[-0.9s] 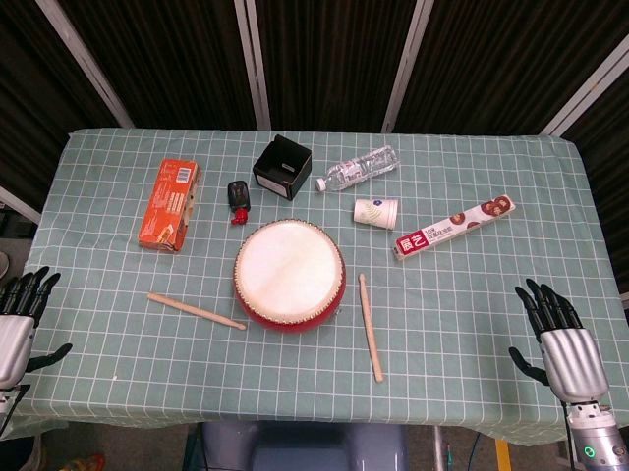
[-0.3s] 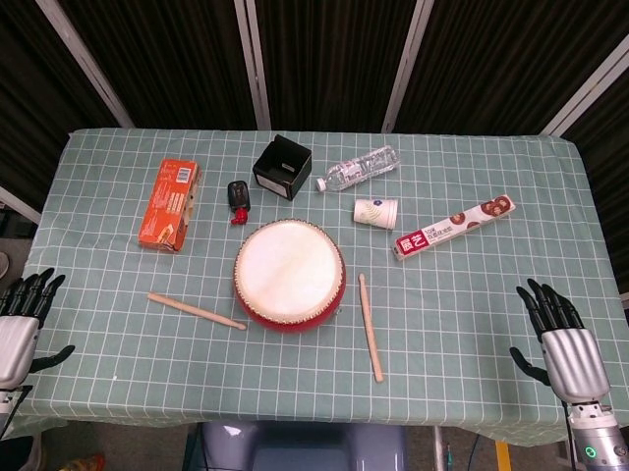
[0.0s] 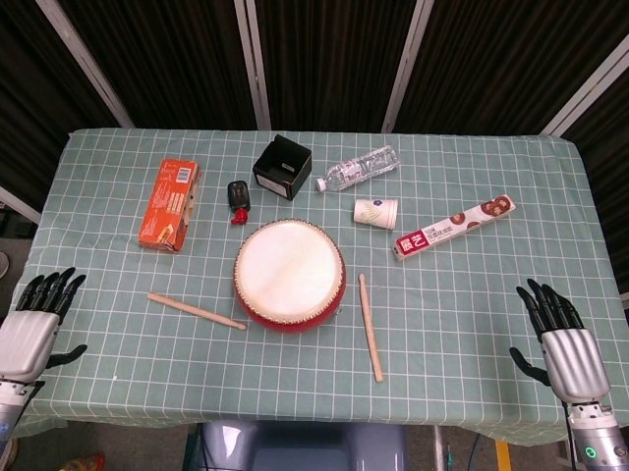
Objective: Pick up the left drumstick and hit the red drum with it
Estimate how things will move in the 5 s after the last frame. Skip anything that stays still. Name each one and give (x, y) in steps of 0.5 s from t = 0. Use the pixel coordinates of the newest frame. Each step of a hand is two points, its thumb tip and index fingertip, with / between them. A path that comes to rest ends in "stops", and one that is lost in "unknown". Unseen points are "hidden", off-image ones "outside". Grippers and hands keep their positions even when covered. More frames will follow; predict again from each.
wooden drumstick: (197, 311) (197, 311) (197, 311) (197, 311) (197, 311) (197, 311) (197, 312) (197, 310) (196, 299) (196, 258) (191, 280)
left robot hand: (85, 346)/(85, 277) (137, 319)/(147, 258) (164, 312)/(168, 291) (168, 317)/(173, 296) (174, 313)/(179, 295) (184, 311)/(189, 297) (184, 312)/(190, 299) (185, 309)/(188, 299) (183, 297)/(185, 287) (180, 260)/(181, 249) (177, 286)/(179, 273)
right robot hand: (512, 349)/(518, 288) (511, 348)/(517, 287) (511, 348)/(517, 287) (492, 345)/(494, 285) (495, 344)/(498, 284) (500, 345)/(506, 285) stops

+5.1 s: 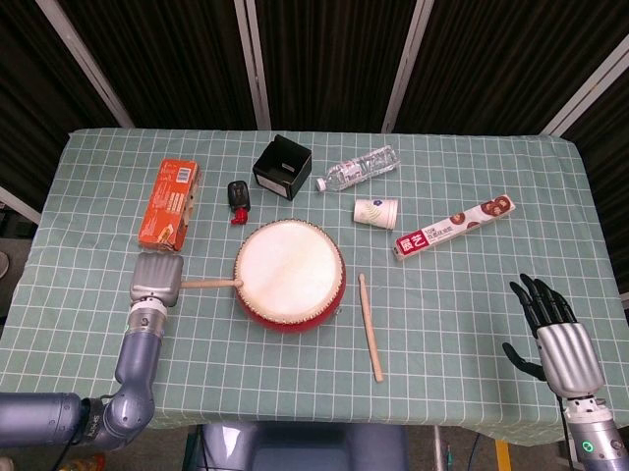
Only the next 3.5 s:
wooden drumstick: (191, 285) (225, 240) (215, 271) (215, 277) (200, 294) (186, 315) (193, 317) (193, 317)
left robot hand: (177, 290)/(179, 278) (216, 243)/(217, 232) (202, 276)/(204, 264) (203, 281)/(204, 270) (189, 296)/(191, 285) (172, 320)/(177, 301) (158, 344)/(172, 290) (117, 346)/(119, 280)

